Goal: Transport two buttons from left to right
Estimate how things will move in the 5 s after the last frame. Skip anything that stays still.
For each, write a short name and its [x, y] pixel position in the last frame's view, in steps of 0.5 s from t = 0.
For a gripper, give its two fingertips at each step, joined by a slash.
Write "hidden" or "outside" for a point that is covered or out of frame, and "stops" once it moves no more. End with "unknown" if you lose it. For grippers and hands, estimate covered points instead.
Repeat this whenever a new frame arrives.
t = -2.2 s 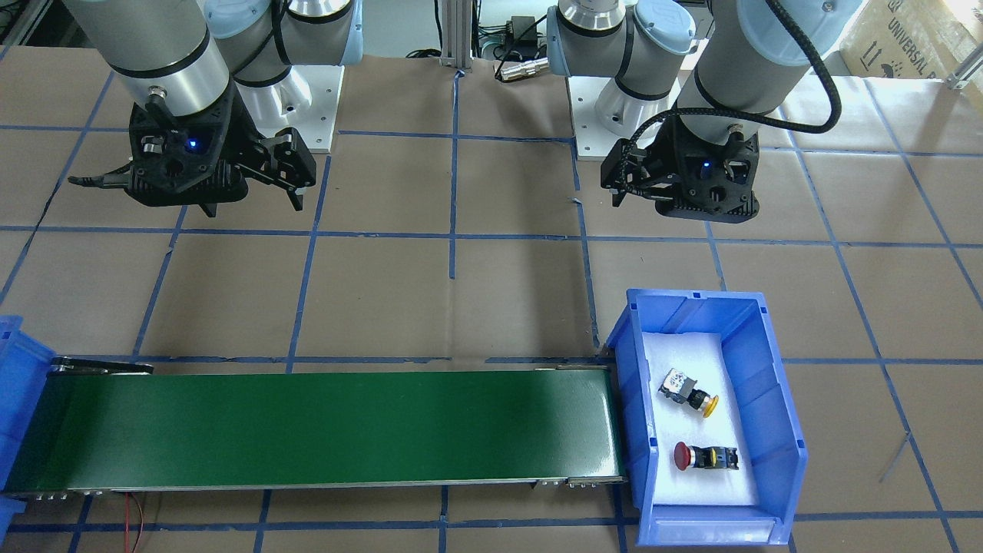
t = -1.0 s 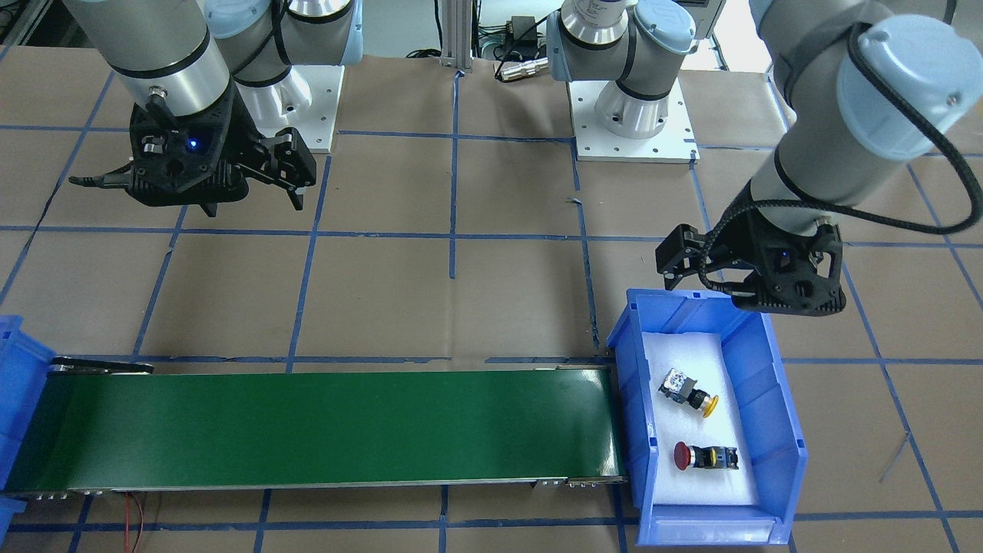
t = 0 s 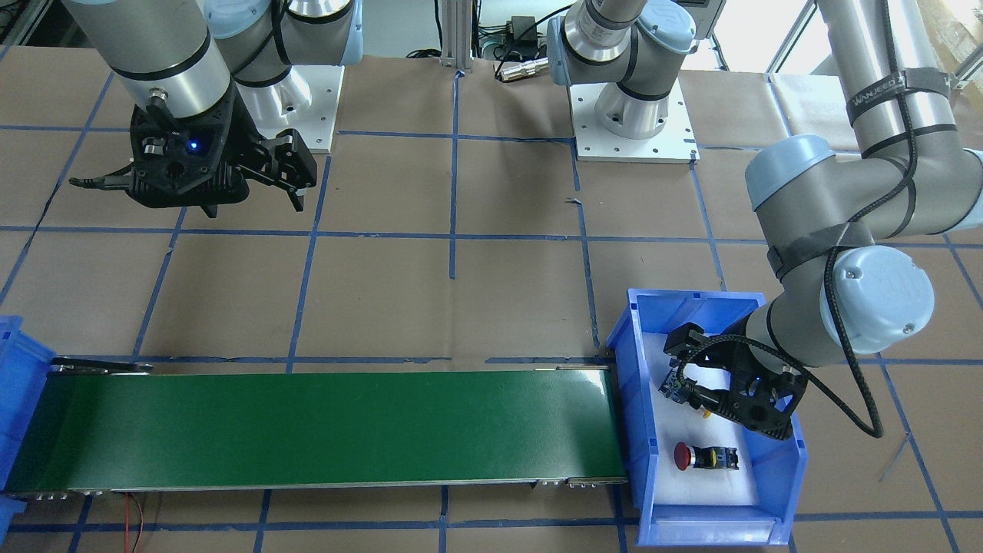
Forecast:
robot's left gripper: [733, 385]/[674, 359] [719, 404]/[673, 364] [712, 421]/[677, 374] [702, 426]/[673, 378] [702, 424]/[681, 388] [709, 420]/[684, 375] [712, 416]/[686, 365] [702, 417]/[688, 364] [691, 414]/[683, 376] [717, 398]/[701, 373] [700, 380]/[671, 366]

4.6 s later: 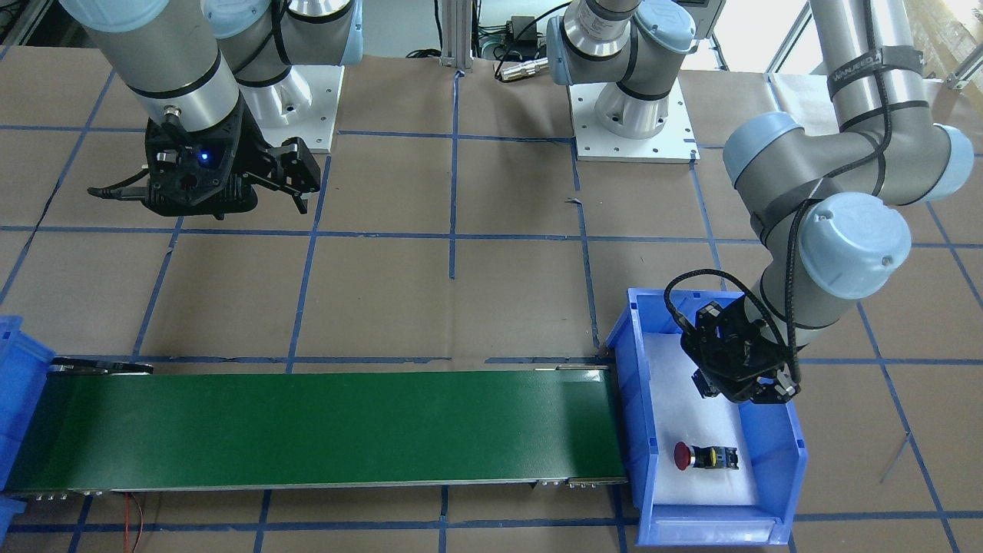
yellow push button: hidden hidden hidden hidden hidden hidden [517, 410] [508, 410] [499, 410] [490, 410] [482, 410]
red push button: [705, 456] [705, 456] [705, 456] [705, 456] [705, 456] [705, 456] [705, 456] [705, 456] [705, 456] [719, 444] [708, 425]
robot's left gripper: [727, 391]/[706, 368] [665, 377]/[635, 367] [571, 396]/[542, 397] [560, 410]/[527, 412] [591, 395]/[526, 400] [725, 397]/[652, 384] [758, 442]/[707, 387] [729, 481]/[710, 420] [715, 483]/[702, 427] [731, 462]/[720, 440] [746, 410]/[723, 394]

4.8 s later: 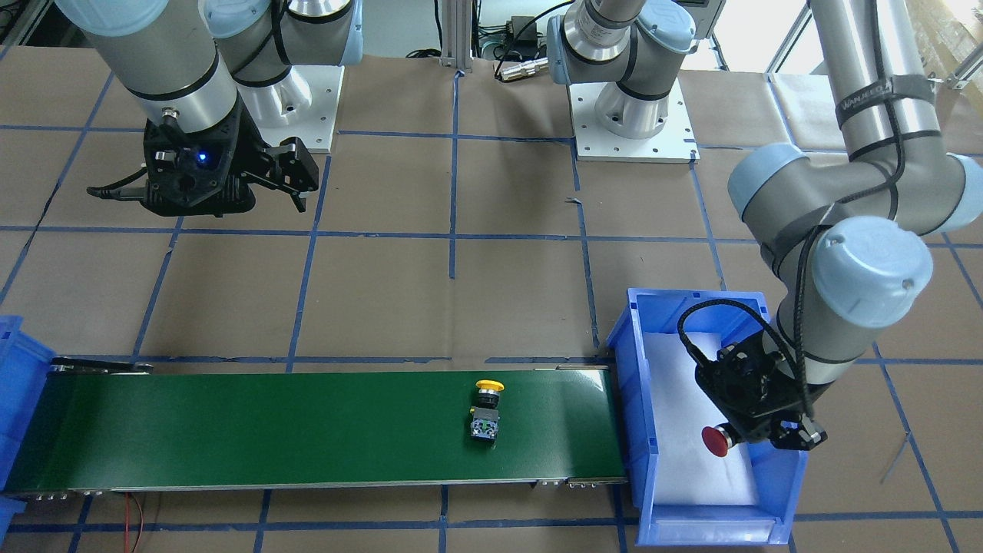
yellow push button: [485, 410] [478, 410] [470, 410] [461, 410] [451, 410] [442, 411] [433, 411] [425, 412] [416, 412] [407, 412] [398, 412]
red push button: [734, 432] [676, 418] [625, 410] [587, 413] [555, 416] [546, 416] [538, 416] [529, 416] [520, 416] [510, 416] [502, 417]
robot's left gripper: [750, 435]/[732, 416] [699, 394]/[674, 385] [617, 398]/[593, 398] [578, 402]/[552, 404] [623, 360]/[557, 365] [655, 234]/[584, 236] [672, 223]/[604, 227] stops

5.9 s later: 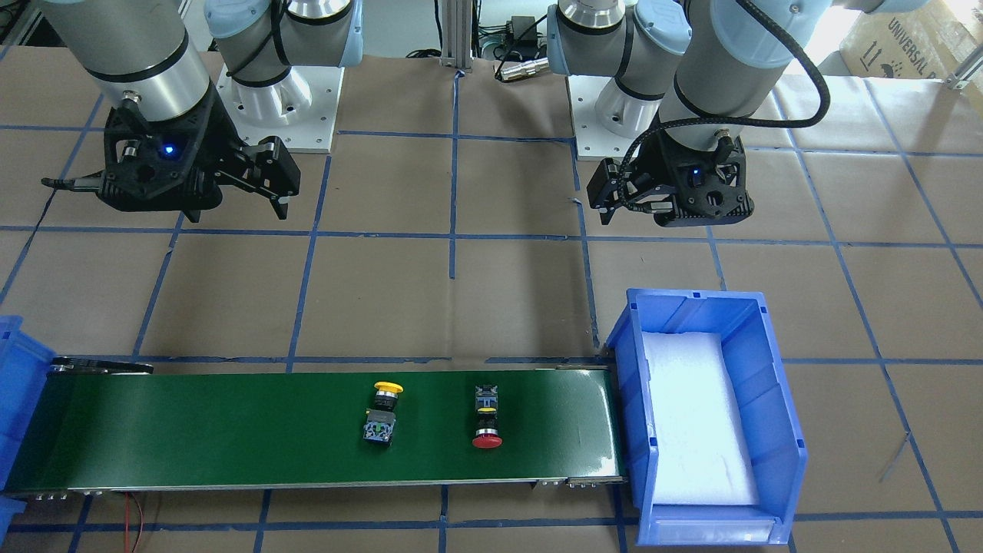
yellow push button: [382, 413] [372, 413] [363, 413] [353, 413] [343, 414] [335, 415] [324, 416] [313, 417] [299, 420] [286, 422] [278, 424]
red push button: [487, 418] [478, 418] [468, 418] [459, 418] [449, 418] [441, 418] [430, 419] [419, 419] [410, 419] [400, 419] [391, 419]
robot's right gripper: [282, 214]/[202, 217] [275, 258]/[198, 260] [290, 333]/[216, 336] [316, 384]/[246, 387] [323, 398]/[256, 402] [321, 407]/[254, 410] [324, 412]/[258, 415] [325, 417]/[259, 420] [322, 426]/[266, 428] [306, 438]/[277, 440] [245, 449]/[212, 451]

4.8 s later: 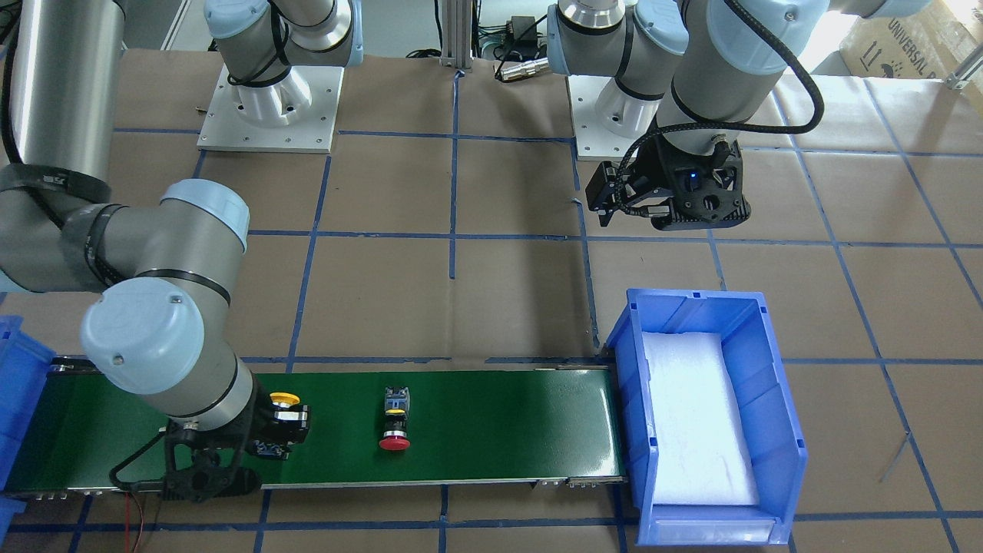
red push button: [395, 419] [385, 419] [376, 419] [366, 419] [356, 420] [347, 421] [337, 421] [327, 421] [317, 421] [305, 421] [293, 421]
robot's right gripper: [288, 444]/[257, 446] [147, 462]/[111, 465] outside outside outside outside outside [99, 399]/[10, 426] [241, 390]/[164, 421] [318, 390]/[249, 414] [327, 408]/[262, 428]

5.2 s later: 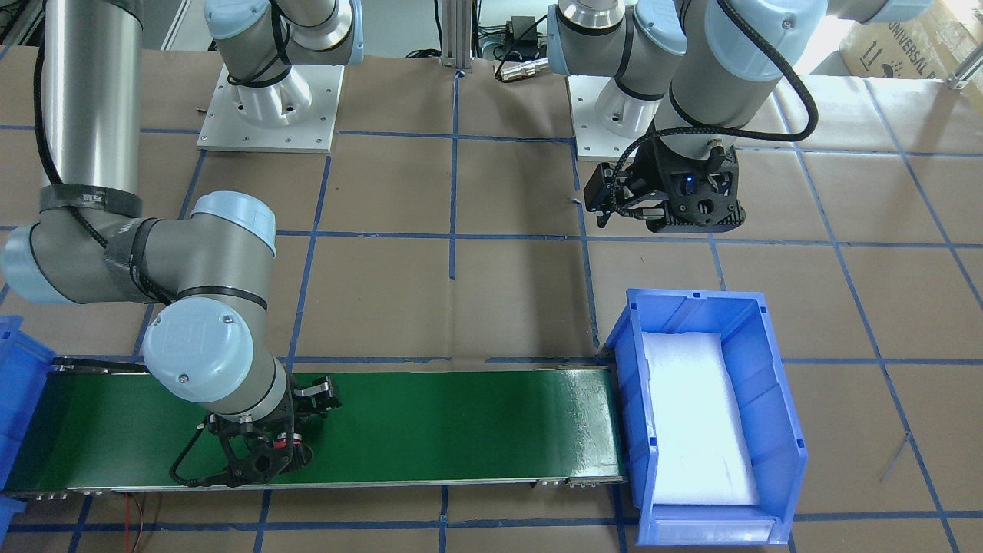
red push button: [289, 421] [246, 425] hidden hidden hidden hidden hidden hidden hidden hidden hidden
robot's right gripper: [323, 410]/[262, 427] [272, 405]/[247, 411] [156, 431]/[126, 435] outside outside outside outside outside outside [80, 319]/outside [258, 235]/[170, 251]

